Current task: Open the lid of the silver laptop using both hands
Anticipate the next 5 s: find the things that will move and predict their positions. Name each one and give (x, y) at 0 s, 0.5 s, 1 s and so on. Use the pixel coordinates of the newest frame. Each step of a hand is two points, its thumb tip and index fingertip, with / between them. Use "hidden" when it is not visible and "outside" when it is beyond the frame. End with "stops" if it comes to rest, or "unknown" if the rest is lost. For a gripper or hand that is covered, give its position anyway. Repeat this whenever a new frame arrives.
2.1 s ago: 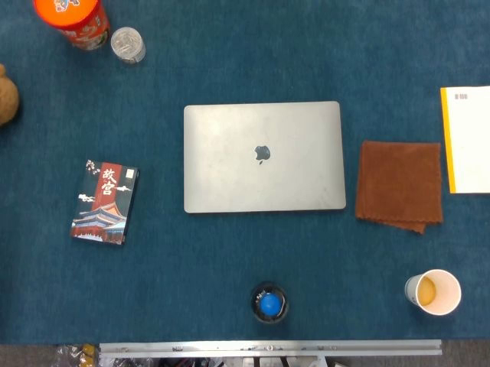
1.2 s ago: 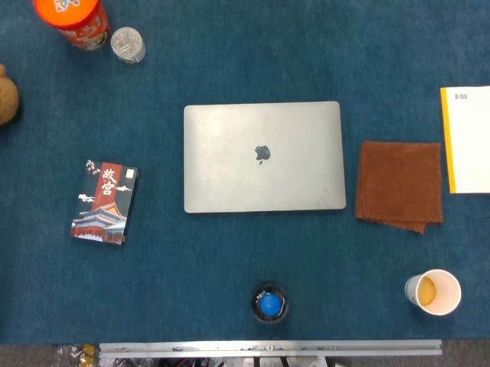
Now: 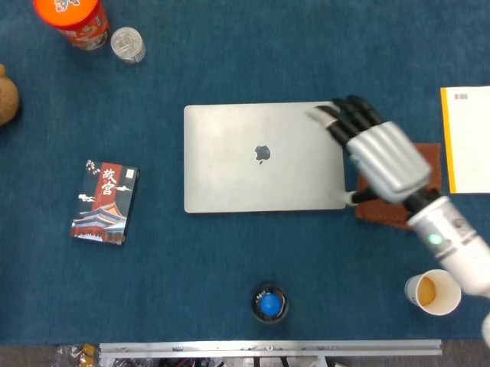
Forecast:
silver laptop: (264, 157) (264, 157) (264, 157) (264, 157) (264, 157) (263, 154) (260, 147) (257, 139) (257, 134) (257, 132) (256, 130)
left robot hand: outside outside outside outside outside outside outside outside (23, 239)/(33, 195) (67, 243)/(89, 197) (102, 243)/(137, 190)
right robot hand: (335, 195)/(309, 112) (285, 208)/(248, 134) (265, 215)/(227, 147) (261, 215)/(223, 150) (262, 216)/(223, 154) (259, 211)/(222, 152) (253, 200)/(219, 149) (248, 185)/(215, 136) (248, 171)/(214, 121) (247, 163)/(214, 113) (246, 158)/(214, 108)

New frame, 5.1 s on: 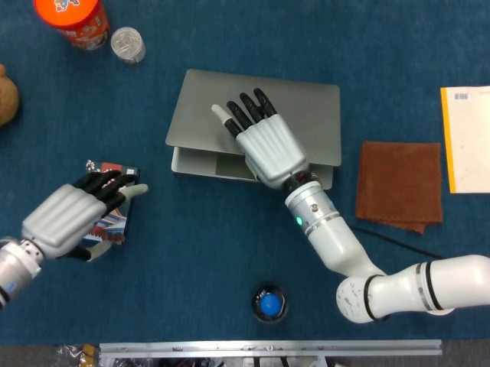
silver laptop: (256, 129) (256, 129) (256, 128) (256, 128) (256, 128) (256, 128) (256, 128) (256, 128) (256, 124) (259, 111) (261, 101)
left robot hand: (109, 243)/(146, 188) (139, 237)/(176, 188) (162, 233)/(204, 187) (170, 228)/(212, 182) (179, 225)/(220, 180) (182, 220)/(221, 176) (180, 217)/(219, 173) (179, 217)/(217, 173) (178, 217)/(217, 174) stops
right robot hand: (246, 158)/(214, 107) (246, 156)/(213, 106) (247, 154)/(214, 105) (246, 153)/(214, 103) (245, 153)/(212, 103) (245, 152)/(213, 101) (249, 141)/(218, 89) (264, 115)/(236, 58) (288, 84)/(266, 24) (314, 56)/(297, 5) (335, 38)/(321, 0)

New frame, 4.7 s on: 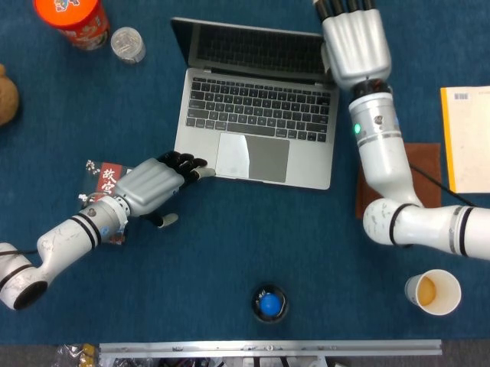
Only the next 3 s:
silver laptop: (260, 105) (262, 98) stops
left robot hand: (177, 216)/(214, 172) (175, 216)/(213, 171) (167, 208)/(202, 161) (135, 189)/(162, 132) (70, 176)/(83, 111) (16, 177)/(13, 110) outside
right robot hand: (324, 45)/(309, 0) (342, 33)/(329, 0) (343, 38)/(330, 0) (387, 56)/(378, 3) (467, 84)/(468, 15) outside outside

